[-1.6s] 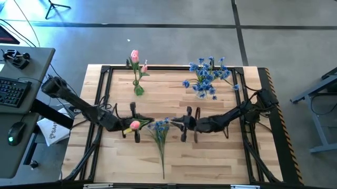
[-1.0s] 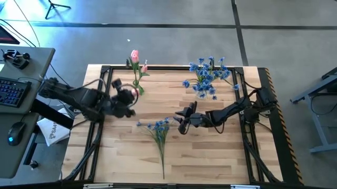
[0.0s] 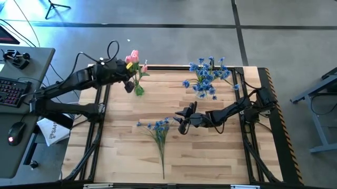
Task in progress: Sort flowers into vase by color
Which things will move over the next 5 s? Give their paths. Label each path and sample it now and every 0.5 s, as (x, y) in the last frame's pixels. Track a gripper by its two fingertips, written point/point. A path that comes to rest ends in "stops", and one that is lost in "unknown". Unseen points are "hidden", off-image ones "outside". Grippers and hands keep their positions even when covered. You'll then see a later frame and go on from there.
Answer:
blue flower bunch: (160, 138) (160, 138) (160, 138) (160, 138) (160, 138) (160, 138) (160, 138) (160, 138) (160, 138) (173, 119) (173, 118)
robot's left gripper: (136, 72)/(136, 72) (133, 68)/(135, 69) (130, 67)/(134, 71) (129, 66)/(133, 71) (124, 67)/(128, 72) (118, 77)/(121, 82) (125, 100)/(128, 105) (136, 135)/(135, 141) (155, 136)/(153, 142) (173, 114)/(174, 120) (155, 112)/(156, 118)
robot's right gripper: (173, 117)/(175, 114) (173, 117)/(175, 114) (173, 118)/(175, 114) (173, 118)/(175, 114) (173, 117)/(175, 114) (173, 117)/(175, 114) (174, 120)/(175, 116) (175, 134)/(175, 130) (173, 126)/(175, 122) (180, 136)/(181, 131) (171, 131)/(175, 126)

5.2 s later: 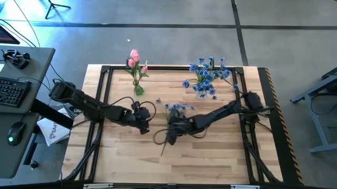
blue flower bunch: (173, 118) (182, 114) (186, 114) (187, 113) (187, 112) (179, 115) (176, 115) (177, 114) (182, 116) (186, 115) (186, 114)
robot's left gripper: (149, 112)/(151, 118) (148, 113)/(151, 119) (149, 113)/(151, 119) (149, 113)/(152, 119) (150, 113)/(153, 119) (150, 113)/(153, 119) (150, 113)/(153, 119) (152, 114)/(154, 120) (161, 119)/(161, 127) (171, 121)/(171, 129) (181, 126)/(180, 131)
robot's right gripper: (167, 134)/(172, 127) (176, 132)/(179, 126) (197, 127)/(199, 122) (189, 132)/(195, 126) (185, 127)/(189, 123) (188, 126)/(188, 125) (185, 125)/(185, 125) (187, 127)/(187, 127) (186, 128)/(186, 128) (183, 122)/(183, 122) (182, 122)/(182, 122)

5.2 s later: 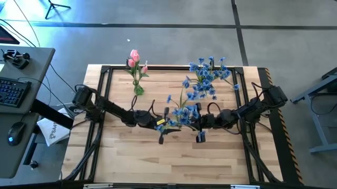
blue flower bunch: (186, 114) (188, 117) (190, 116) (187, 106) (190, 112) (191, 111) (192, 110) (198, 104) (205, 97) (210, 90) (211, 84)
robot's left gripper: (181, 127)/(181, 130) (180, 129)/(180, 129) (178, 121)/(178, 121) (178, 117)/(178, 117) (178, 117)/(178, 117) (178, 118)/(178, 118) (178, 118)/(178, 118) (178, 118)/(178, 118) (176, 117)/(176, 118) stops
robot's right gripper: (182, 122)/(182, 122) (181, 126)/(181, 123) (186, 124)/(187, 116) (177, 120)/(180, 114) (174, 119)/(177, 115) (184, 125)/(188, 116) (181, 119)/(186, 112) (178, 115)/(180, 112) (187, 108)/(187, 108) (209, 87)/(209, 87) (209, 84)/(209, 84)

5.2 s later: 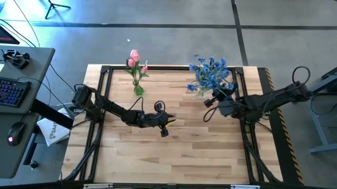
blue flower bunch: (212, 81) (214, 80) (216, 78) (213, 78) (212, 77) (209, 81) (205, 83) (201, 85) stops
robot's left gripper: (174, 117)/(175, 119) (174, 117)/(175, 120) (174, 117)/(175, 120) (174, 117)/(175, 120) (175, 117)/(175, 120) (175, 117)/(175, 120) (175, 117)/(175, 120) (175, 117)/(175, 120) (174, 117)/(175, 120) (174, 119)/(174, 122) (162, 117)/(162, 119)
robot's right gripper: (211, 82)/(211, 82) (212, 84)/(212, 84) (212, 82)/(212, 82) (208, 82)/(208, 82) (208, 84)/(208, 84) (205, 89)/(209, 86) (209, 90)/(212, 86) (207, 91)/(208, 90) (207, 90)/(209, 89) (215, 101)/(217, 99) (209, 121)/(210, 119)

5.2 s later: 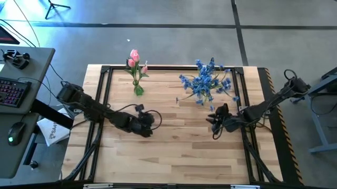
blue flower bunch: (203, 87) (203, 87) (203, 87) (199, 86) (211, 79) (223, 77) (222, 76) (218, 75) (215, 74) stops
clear glass vase with blue flowers: (204, 83) (204, 83) (204, 83) (203, 83) (215, 78) (226, 77) (225, 76) (221, 76) (218, 76) stops
robot's left gripper: (153, 115)/(154, 118) (138, 112)/(139, 114) (140, 113)/(142, 115) stops
robot's right gripper: (206, 119)/(208, 117) (204, 103)/(211, 96) (199, 96)/(206, 89) (195, 91)/(200, 86) (209, 85)/(212, 83) (216, 81)/(219, 80) (215, 81)/(219, 79) (212, 83)/(217, 80) (209, 86)/(216, 82) (212, 91)/(219, 87) (213, 104)/(220, 99)

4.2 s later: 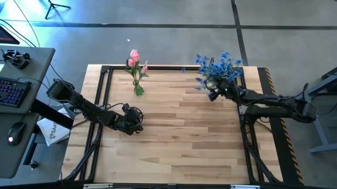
robot's left gripper: (142, 113)/(143, 115) (142, 113)/(143, 115) (142, 115)/(143, 117) (141, 113)/(142, 116) (141, 111)/(142, 114) (139, 105)/(139, 105) (131, 98)/(131, 98) (132, 106)/(132, 106) (132, 113)/(132, 113) stops
robot's right gripper: (209, 88)/(216, 83) (214, 97)/(221, 93) (211, 109)/(218, 104) (201, 133)/(200, 126) (205, 118)/(204, 115) (211, 117)/(211, 115) (212, 117)/(211, 116) (212, 119)/(211, 117) (211, 116)/(211, 114) (210, 109)/(210, 108) (211, 111)/(211, 109)

